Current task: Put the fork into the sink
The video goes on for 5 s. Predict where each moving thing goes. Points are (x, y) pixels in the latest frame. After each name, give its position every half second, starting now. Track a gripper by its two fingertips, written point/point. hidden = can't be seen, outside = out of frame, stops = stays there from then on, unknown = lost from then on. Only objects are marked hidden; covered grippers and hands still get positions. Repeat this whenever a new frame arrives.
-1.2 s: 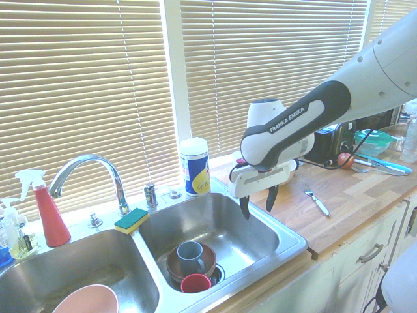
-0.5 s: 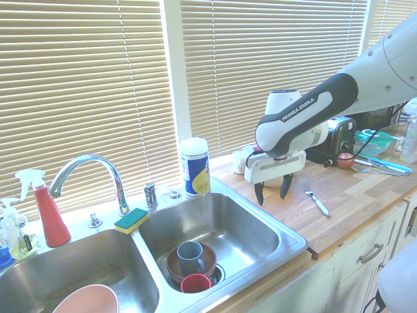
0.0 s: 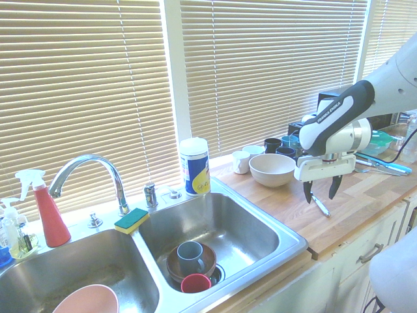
silver fork: (317, 200) (317, 200) (317, 200) (316, 201) (315, 203) (305, 182) (293, 157) (229, 183) (221, 206) (217, 229) (213, 248)
Franka gripper: (309, 203)/(330, 199) (310, 208)/(330, 204) (310, 208)/(328, 205) (312, 208)/(324, 205) (314, 207)/(320, 205) (306, 186)/(310, 185) (295, 163)/(300, 162) (230, 187)/(235, 186) (222, 211)/(227, 208) (218, 234)/(223, 231) (215, 254)/(219, 251)

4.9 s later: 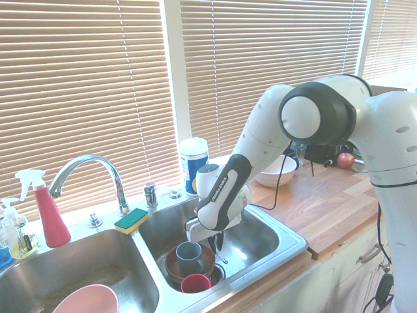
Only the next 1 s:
silver fork: (213, 248) (211, 249) (215, 260)

